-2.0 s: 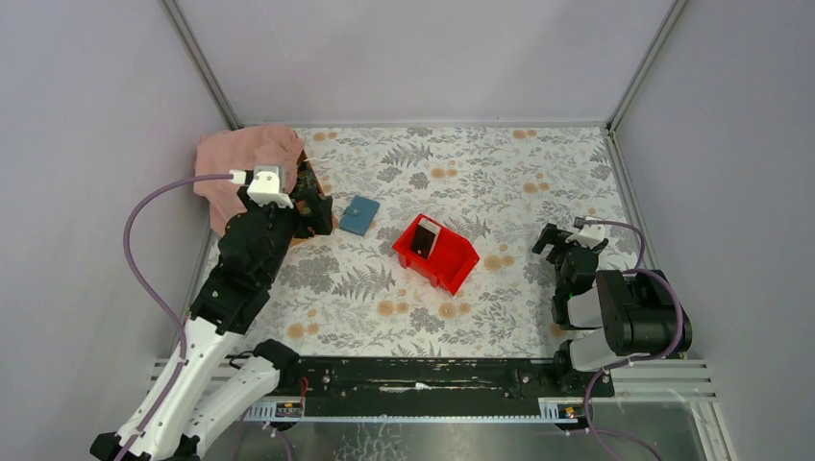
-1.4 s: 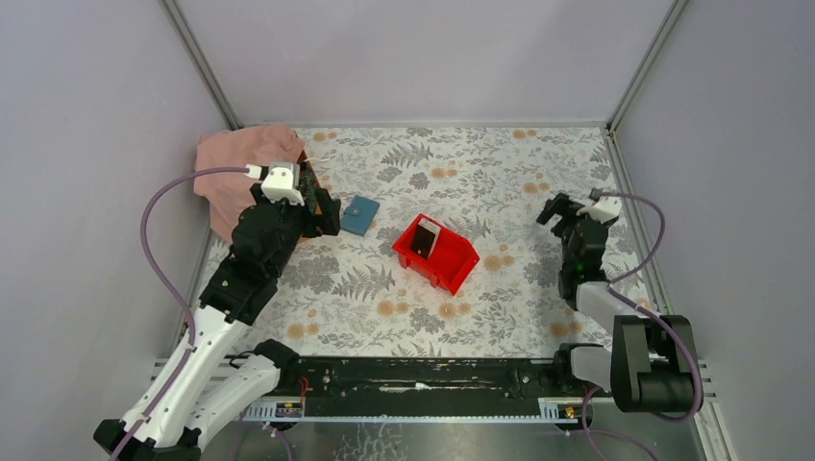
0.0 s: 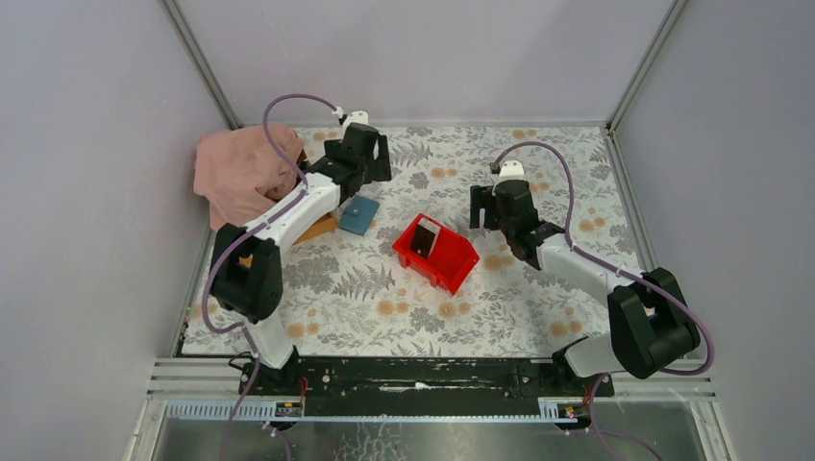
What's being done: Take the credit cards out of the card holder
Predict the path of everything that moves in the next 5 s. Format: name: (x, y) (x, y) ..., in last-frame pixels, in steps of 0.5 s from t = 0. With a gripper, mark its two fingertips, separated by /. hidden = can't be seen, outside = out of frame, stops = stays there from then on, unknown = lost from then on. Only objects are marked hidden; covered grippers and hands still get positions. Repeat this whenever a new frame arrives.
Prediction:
blue card holder: (359, 215) (359, 216) (357, 216) (352, 217) (349, 213) (344, 220) (342, 227) stops
red plastic bin: (436, 253) (436, 253) (436, 253) (436, 253) (436, 253) (436, 253) (436, 253) (436, 252) (436, 248) (440, 240) (450, 230)
black-topped stack of cards: (425, 237) (425, 237) (425, 237) (425, 237) (425, 237) (425, 237) (425, 237) (426, 236) (429, 232) (435, 224) (449, 214)
robot's left gripper: (342, 168)/(377, 164) (340, 187)/(373, 190) (344, 198)/(374, 204) (361, 200)/(361, 200) (358, 187)/(358, 187) (354, 191)/(354, 191) (351, 201)/(351, 201) stops
robot's right gripper: (473, 208)/(505, 204) (474, 204)/(509, 201) (474, 204)/(509, 201) (476, 206)/(511, 203) (478, 209)/(509, 206) (457, 218)/(472, 212) (436, 228)/(450, 218) (443, 231)/(450, 226) (445, 229)/(449, 226) (457, 221)/(460, 219) (470, 212)/(474, 211)

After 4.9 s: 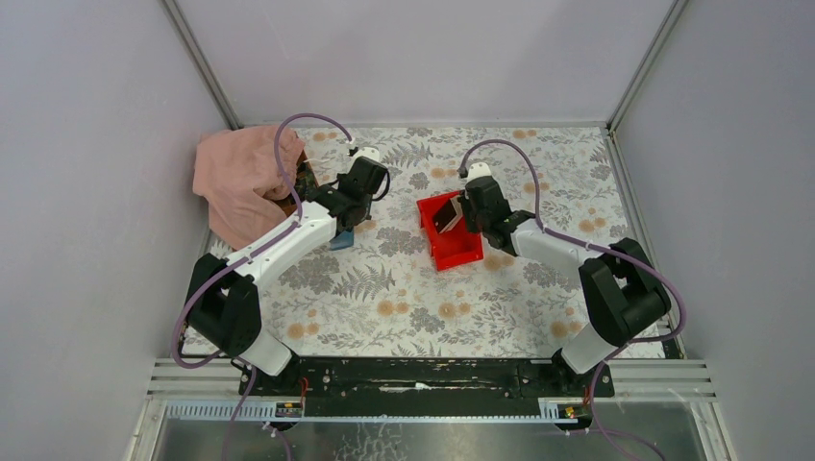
blue card holder: (340, 232) (340, 232) (343, 233) (372, 285) hidden (395, 303) stops
robot's left gripper: (350, 203)/(350, 203) (350, 203)/(350, 203) (353, 204)/(353, 204) (386, 250)/(386, 250) (396, 288)/(420, 295) (379, 290)/(413, 289) (375, 317)/(404, 314) (374, 340)/(409, 349) (348, 325)/(380, 329) stops
robot's right gripper: (469, 214)/(473, 212) (475, 210)/(479, 209) (477, 206)/(488, 204) (471, 205)/(501, 200) (469, 207)/(503, 201) (479, 206)/(492, 204) (413, 284)/(434, 265) (395, 294)/(421, 269) (394, 294)/(408, 280) (400, 298)/(413, 285) (406, 292)/(407, 291)

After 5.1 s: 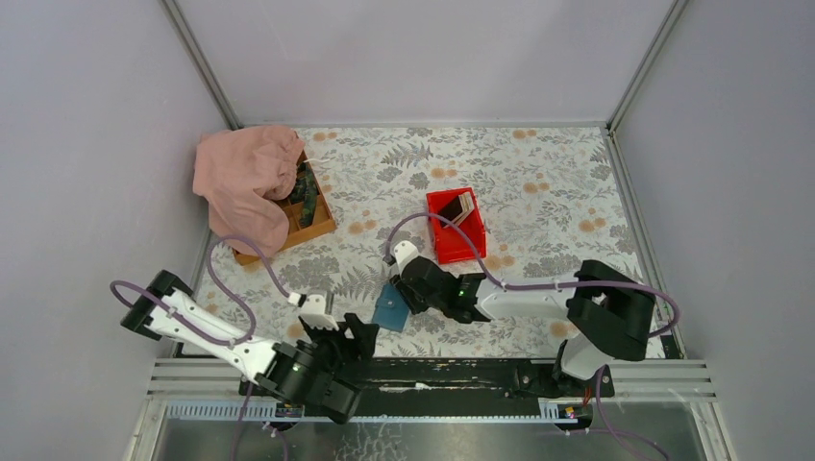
blue card holder: (392, 307) (392, 307) (392, 307) (392, 307) (392, 307) (391, 308) (390, 308) (390, 298) (393, 292) stops
robot's left gripper: (347, 324)/(377, 327) (343, 318)/(370, 319) (363, 302)/(397, 311) (374, 250)/(385, 250) (365, 282)/(365, 282) (360, 284)/(360, 284) (353, 287)/(353, 287) (353, 287)/(353, 287) (375, 298)/(376, 298) (394, 307)/(400, 306) (387, 310)/(394, 309)
robot's right gripper: (403, 295)/(412, 286) (381, 303)/(392, 290) (398, 305)/(414, 289) (414, 294)/(431, 280) (387, 304)/(405, 283) (381, 304)/(390, 293) (384, 299)/(384, 299) (388, 288)/(388, 288) (399, 268)/(399, 268) (394, 279)/(394, 279) (396, 286)/(396, 286)

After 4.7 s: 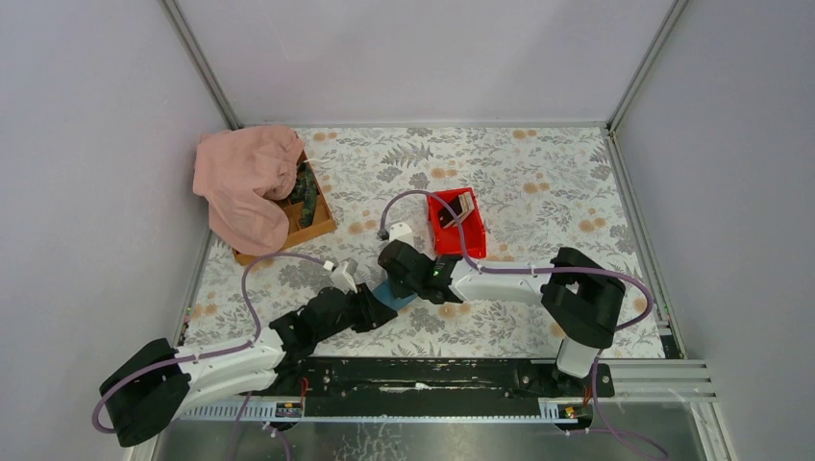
blue card holder: (396, 293) (397, 297) (391, 292) (389, 294) (389, 291) (391, 287) (407, 279) (416, 287) (415, 299) stops
robot's left gripper: (390, 312)/(396, 311) (387, 311)/(395, 309) (389, 307)/(396, 306) (372, 299)/(394, 295) (378, 300)/(386, 299) (379, 296)/(379, 296) (387, 295)/(387, 295) (394, 301)/(394, 301) (396, 308)/(396, 308) (395, 316)/(395, 316) (390, 310)/(391, 310)
robot's right gripper: (394, 282)/(394, 282) (397, 287)/(397, 287) (390, 288)/(390, 288) (390, 282)/(390, 282) (397, 278)/(397, 278) (406, 280)/(406, 280) (437, 266)/(437, 266) (447, 277)/(454, 275) (434, 289)/(462, 277) (424, 293)/(437, 282) (428, 287)/(428, 287)

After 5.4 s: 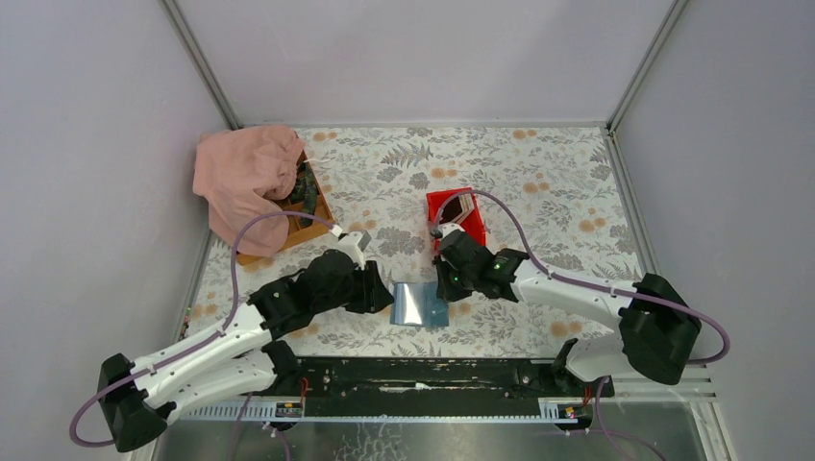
blue card holder: (419, 304) (424, 307) (428, 308) (432, 309) (435, 308) (441, 309) stops
robot's left gripper: (380, 296)/(393, 298) (382, 302)/(392, 304) (400, 318)/(405, 320) (401, 319)/(406, 321) (410, 315)/(414, 316) (428, 311)/(432, 313) (430, 312)/(434, 313) (427, 308)/(435, 311) (418, 307)/(429, 310) (410, 303)/(434, 311) (422, 304)/(441, 312)
robot's right gripper: (439, 293)/(439, 293) (449, 298)/(449, 298) (452, 302)/(452, 302) (455, 301)/(455, 301) (456, 302)/(456, 302) (455, 295)/(464, 292) (455, 289)/(461, 288) (458, 308)/(458, 308) (444, 297)/(444, 297) (442, 297)/(442, 297) (452, 304)/(452, 304)

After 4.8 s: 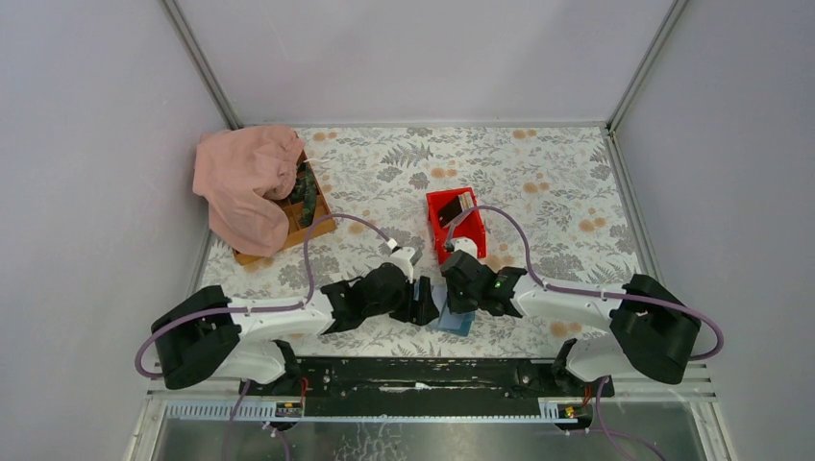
robot's left gripper: (416, 305)/(439, 313) (422, 305)/(441, 312) (421, 302)/(441, 309) (420, 303)/(440, 310) (419, 303)/(439, 309) (424, 305)/(443, 312) (419, 298)/(438, 304) (419, 302)/(438, 308) (424, 305)/(441, 311) (435, 309)/(453, 316) (449, 304)/(466, 310)
robot's right gripper: (449, 302)/(449, 302) (453, 305)/(453, 305) (454, 304)/(454, 304) (455, 304)/(455, 304) (455, 304)/(455, 304) (456, 304)/(456, 304) (456, 304)/(456, 304) (456, 303)/(456, 303) (456, 303)/(456, 303) (459, 297)/(459, 297) (475, 290)/(475, 290)

